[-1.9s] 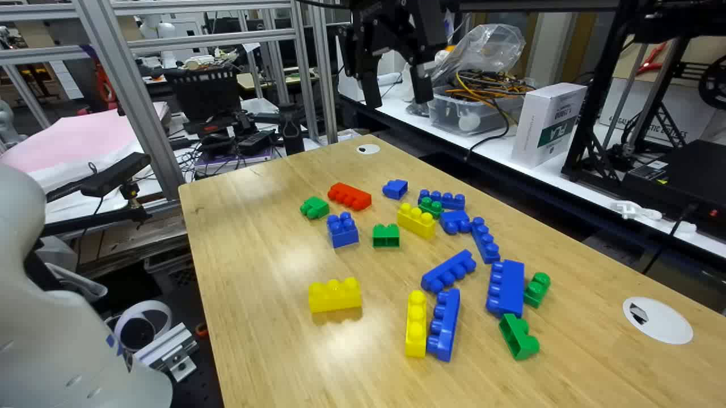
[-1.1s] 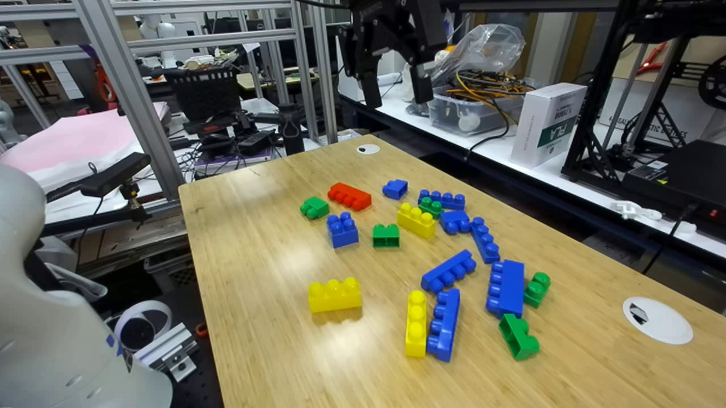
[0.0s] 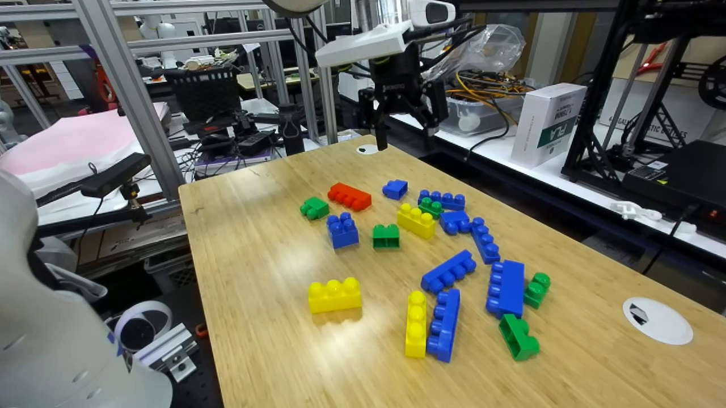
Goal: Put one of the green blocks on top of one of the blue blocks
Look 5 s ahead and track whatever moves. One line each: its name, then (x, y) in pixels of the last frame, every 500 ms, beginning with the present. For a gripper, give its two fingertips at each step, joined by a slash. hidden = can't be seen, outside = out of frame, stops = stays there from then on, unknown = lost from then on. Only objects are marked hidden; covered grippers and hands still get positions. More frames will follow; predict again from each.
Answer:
gripper: (430, 150)/(386, 149) (423, 168)/(381, 164) (413, 186)/(373, 182) (413, 193)/(373, 190) (413, 193)/(373, 190) (413, 193)/(373, 190) (413, 193)/(373, 190) (406, 196)/(367, 194) (406, 201)/(369, 201) (409, 211)/(372, 212) (412, 222)/(376, 222)

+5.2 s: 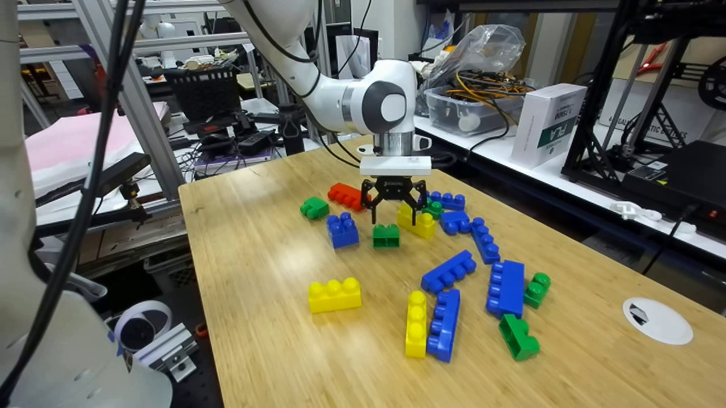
green two-stud block: (386, 236) (385, 236) (385, 236) (384, 236) (383, 236) (383, 235) (385, 230) (384, 217) (368, 200) (353, 188) (345, 194)
gripper: (412, 223)/(376, 222) (408, 223)/(372, 223) (401, 229)/(365, 228) (398, 232)/(362, 231) (397, 232)/(362, 231) (397, 232)/(366, 232) (396, 232)/(371, 232) (405, 204)/(378, 207) (385, 177)/(358, 181) (367, 184)/(339, 188) (358, 195)/(330, 198)

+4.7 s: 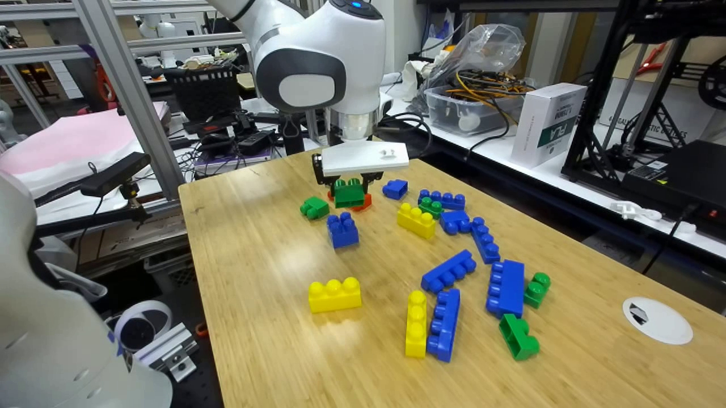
green two-stud block: (349, 193) (341, 195) hidden (338, 205) (342, 208) (342, 204) (340, 201) (342, 205) stops
gripper: (363, 191)/(335, 194) (355, 195)/(327, 198) (347, 200)/(320, 203) (349, 207)/(323, 210) (353, 209)/(328, 212) (354, 204)/(328, 207) (352, 201)/(326, 204) (354, 207)/(328, 210) stops

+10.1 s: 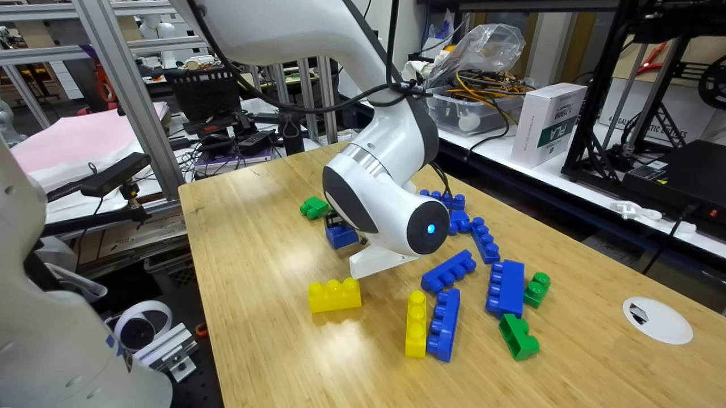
gripper: (356, 211)/(331, 217) (343, 221)/(318, 227) (345, 210)/(320, 217) (345, 212)/(319, 219) (343, 222)/(318, 228) (349, 219)/(324, 225) (356, 220)/(331, 226) (360, 222)/(334, 231) (359, 235)/(327, 247) (361, 231)/(329, 245) (361, 202)/(329, 220)

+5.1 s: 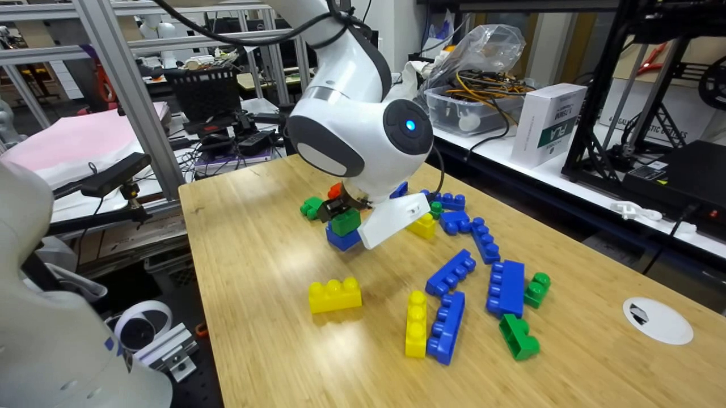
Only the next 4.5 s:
gripper: (361, 201)/(329, 219) (372, 190)/(338, 207) (375, 171)/(337, 184) (365, 162)/(340, 169) (351, 178)/(348, 178) (352, 195)/(352, 195) (349, 202)/(349, 202) stops

